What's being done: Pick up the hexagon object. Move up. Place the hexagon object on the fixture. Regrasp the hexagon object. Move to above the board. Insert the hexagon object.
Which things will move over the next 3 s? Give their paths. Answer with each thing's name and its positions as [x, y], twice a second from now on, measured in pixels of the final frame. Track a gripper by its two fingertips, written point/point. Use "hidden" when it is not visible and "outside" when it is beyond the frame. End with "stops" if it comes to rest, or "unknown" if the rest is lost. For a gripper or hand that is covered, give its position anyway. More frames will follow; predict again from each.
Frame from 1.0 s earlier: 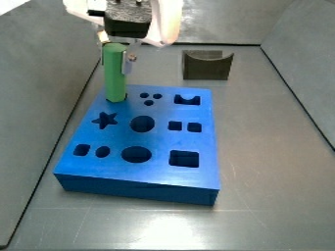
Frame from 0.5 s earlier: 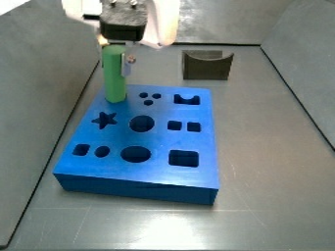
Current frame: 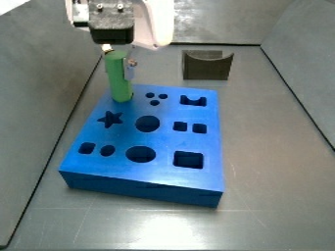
green hexagonal peg: [119, 78] [119, 83] [120, 86] [121, 88] [122, 90] [122, 92] [120, 94]
gripper: [130, 78]/[115, 73] [128, 83]/[114, 77] [128, 88]/[114, 82] [129, 89]/[116, 83] [130, 91]/[116, 85] [132, 91]/[118, 85] [129, 93]/[116, 87]

